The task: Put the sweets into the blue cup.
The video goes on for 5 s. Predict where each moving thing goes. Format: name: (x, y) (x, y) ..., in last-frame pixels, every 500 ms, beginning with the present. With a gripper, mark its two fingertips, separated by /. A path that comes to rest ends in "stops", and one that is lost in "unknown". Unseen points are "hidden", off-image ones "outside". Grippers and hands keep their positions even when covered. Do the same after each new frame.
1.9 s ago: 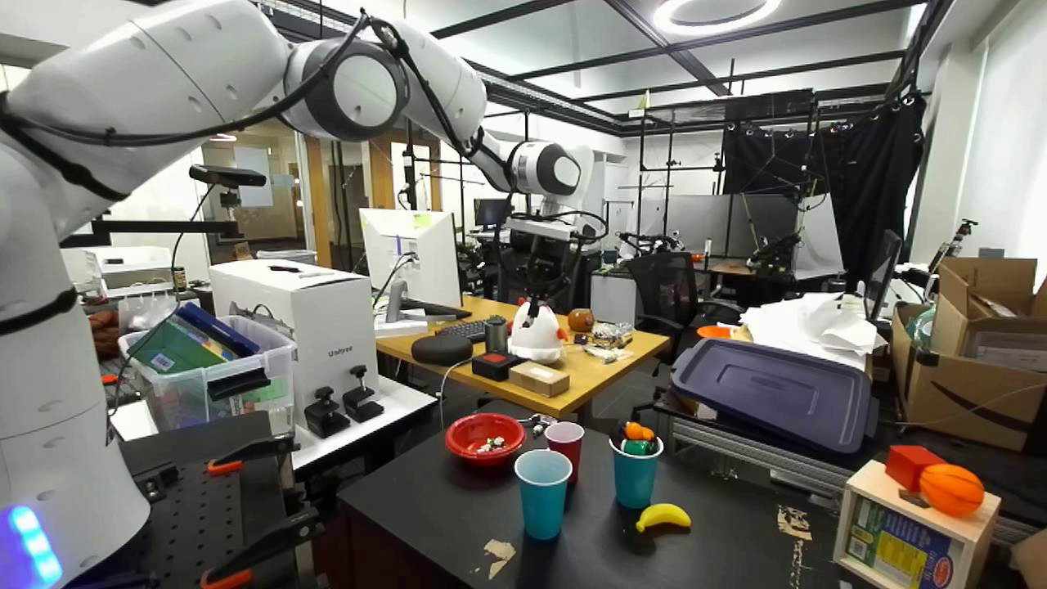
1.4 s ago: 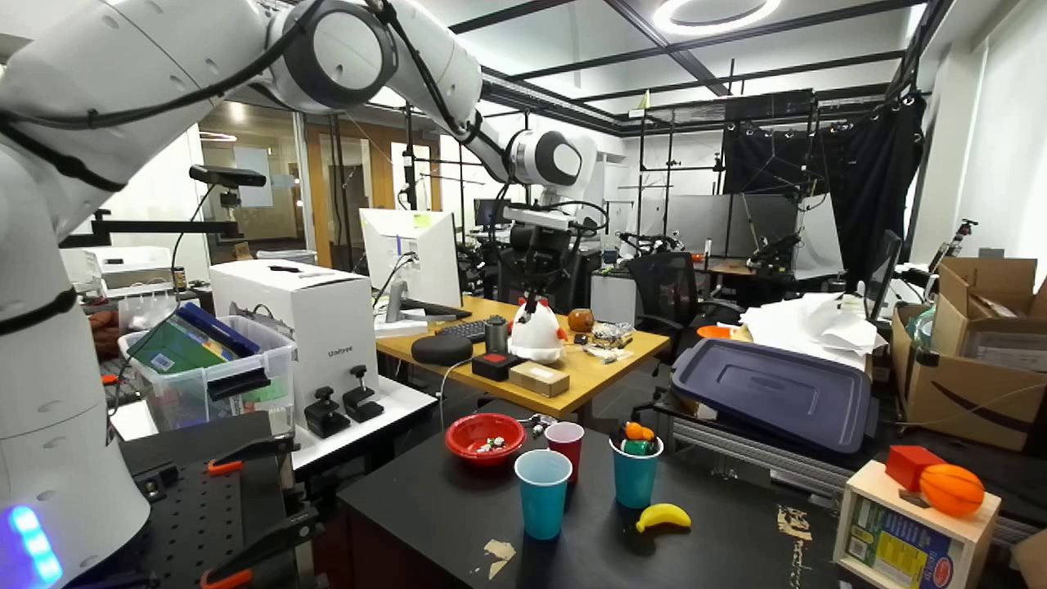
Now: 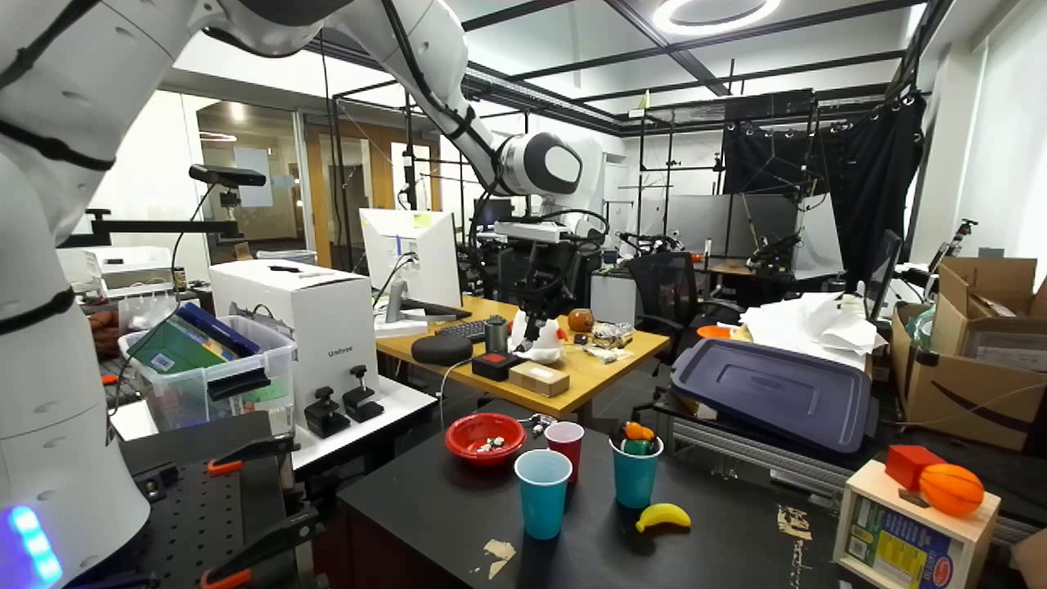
small wrapped sweet: (525, 345) (530, 386) (535, 427) (536, 441) (538, 456) hidden hidden hidden hidden hidden hidden
gripper: (532, 339)/(531, 339) (541, 367)/(540, 366) (543, 420)/(543, 420) (542, 455)/(541, 455) (553, 450)/(553, 450) (559, 449)/(549, 441) (576, 381)/(549, 367) (571, 336)/(535, 326) (571, 303)/(532, 295) (565, 291)/(525, 283) (565, 291)/(525, 283)

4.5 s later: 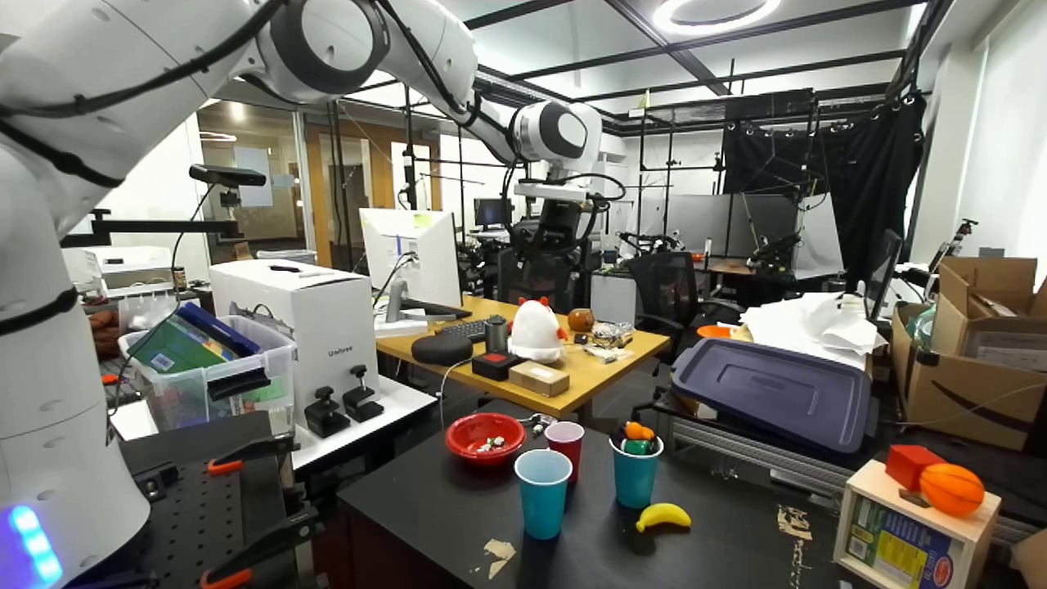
gripper: (565, 291)/(525, 283) (565, 291)/(525, 283) (565, 291)/(525, 283) (564, 293)/(524, 285) (534, 306)/(495, 295) (485, 337)/(451, 327) (515, 377)/(484, 366) (523, 383)/(494, 370) (517, 394)/(488, 380) (504, 413)/(476, 396) (492, 429)/(465, 410)

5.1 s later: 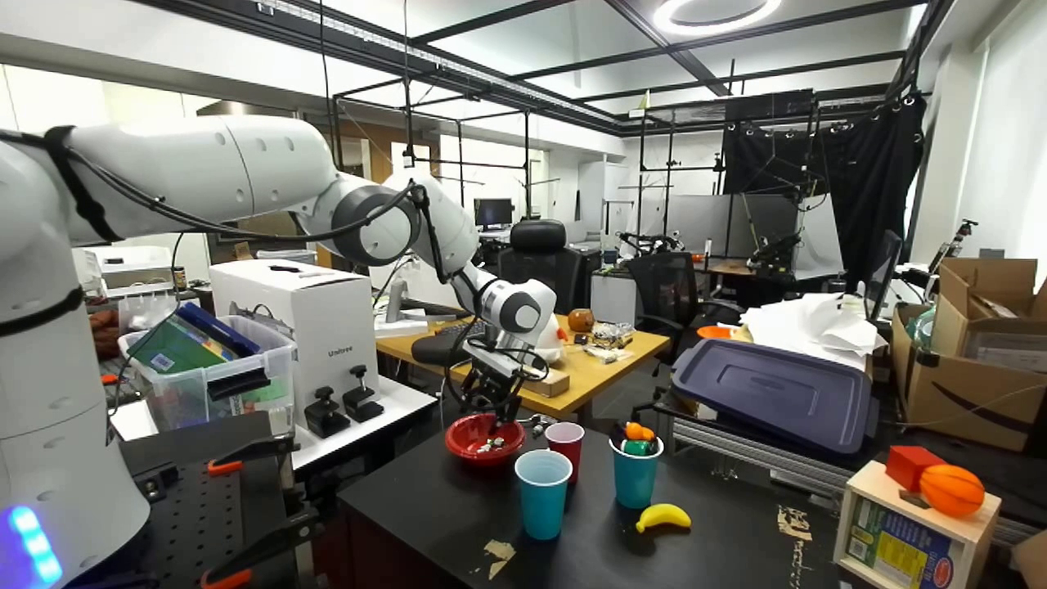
gripper: (491, 433)/(464, 413) (491, 442)/(465, 422) (497, 445)/(469, 426) (499, 445)/(470, 427) (502, 452)/(473, 435) (503, 446)/(473, 430) (501, 450)/(471, 435) (514, 451)/(482, 439) (513, 447)/(481, 436) (507, 452)/(475, 439) (503, 454)/(478, 444)

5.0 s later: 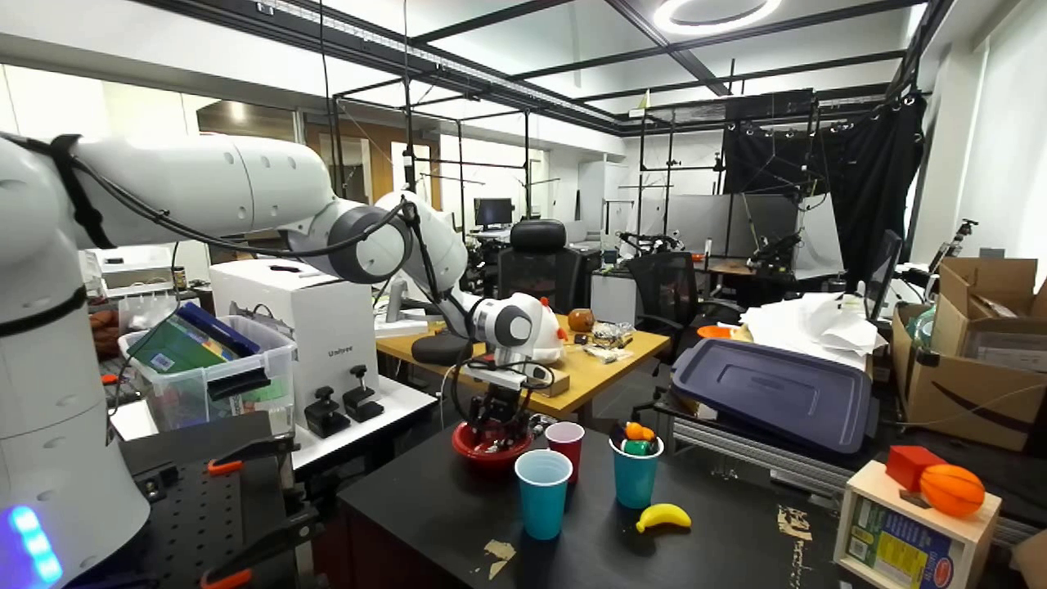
green and white wrapped sweet: (484, 447) (485, 446) (490, 431) (495, 415) (509, 395) (523, 374) (530, 371) (527, 369) (523, 366) (507, 364) (478, 357)
gripper: (503, 454)/(478, 444) (494, 451)/(487, 448) (498, 428)/(497, 427) (503, 413)/(502, 413) (516, 392)/(515, 392) (530, 373)/(529, 373) (537, 370)/(536, 370) (533, 370)/(533, 369) (532, 369)/(532, 368) (517, 374)/(517, 373) (490, 363)/(489, 363)

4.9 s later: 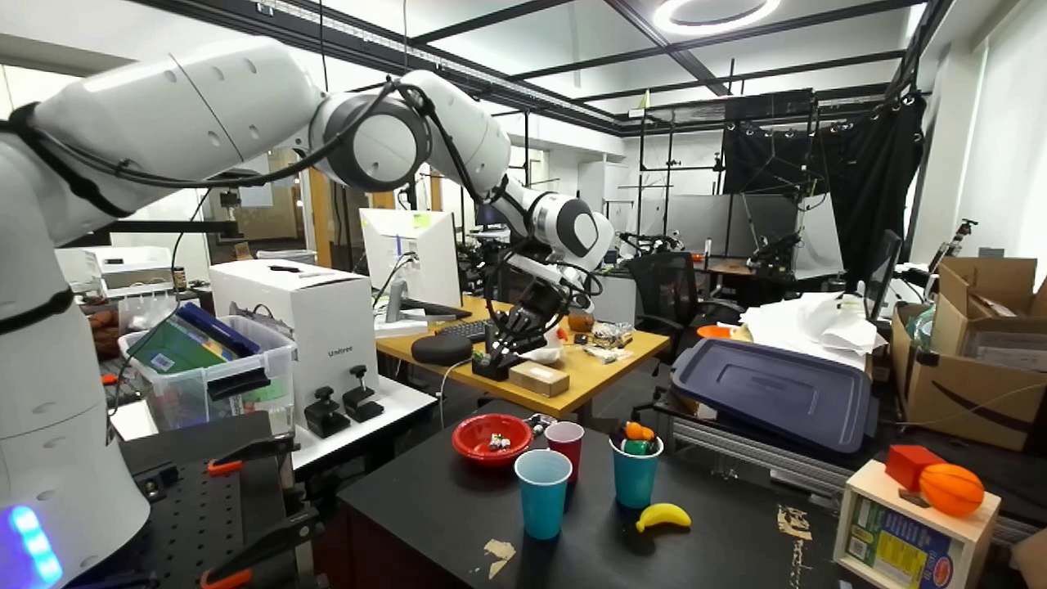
green and white wrapped sweet: (481, 358) (459, 346) (467, 352) (502, 441) (521, 428) (535, 386) (529, 373) (513, 374) (498, 373) stops
gripper: (493, 365)/(493, 365) (469, 350)/(468, 350) (475, 355)/(474, 355) (516, 462)/(516, 463) (546, 400)/(546, 400) (558, 368)/(557, 368) (547, 376)/(547, 376) (524, 380)/(524, 380) (508, 379)/(507, 379) (496, 375)/(496, 375) (502, 368)/(502, 368)

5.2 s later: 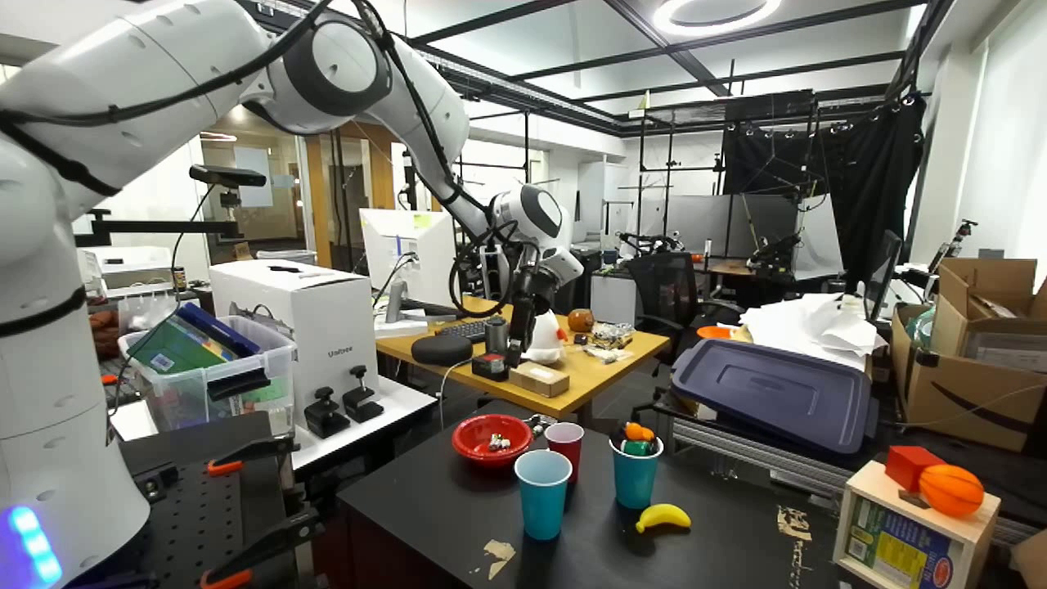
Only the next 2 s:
green and white wrapped sweet: (499, 366) (520, 359) (540, 356) (553, 347) (563, 337)
gripper: (512, 366)/(512, 366) (531, 359)/(531, 359) (542, 350)/(542, 360) (560, 349)/(556, 365) (569, 328)/(553, 334)

